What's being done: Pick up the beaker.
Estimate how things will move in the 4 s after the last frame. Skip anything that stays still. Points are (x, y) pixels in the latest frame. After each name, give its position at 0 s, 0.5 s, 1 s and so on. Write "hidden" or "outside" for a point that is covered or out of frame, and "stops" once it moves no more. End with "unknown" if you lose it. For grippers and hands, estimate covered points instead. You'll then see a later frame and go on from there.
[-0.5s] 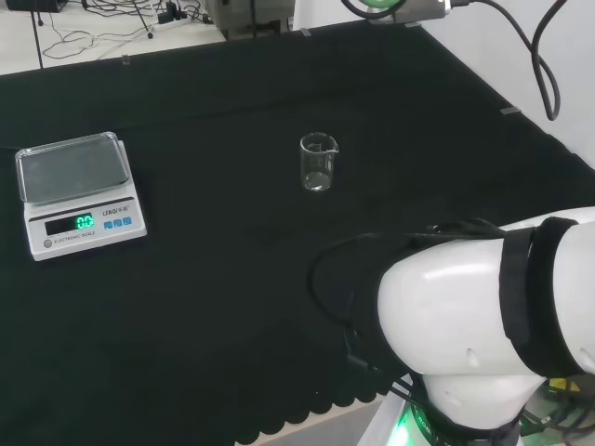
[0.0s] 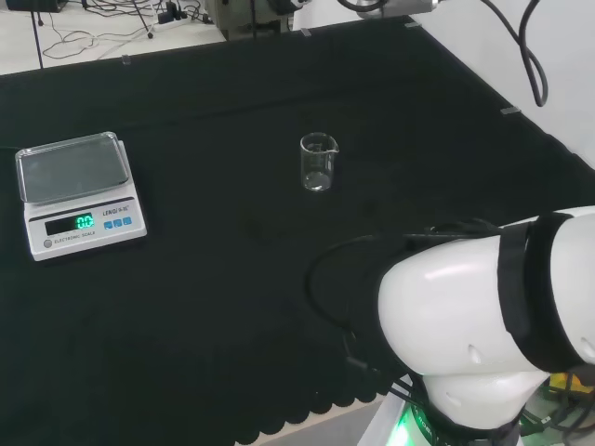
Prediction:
robot's hand: outside outside outside (298, 64) (312, 79) (307, 106) (304, 120) (309, 135) (318, 148)

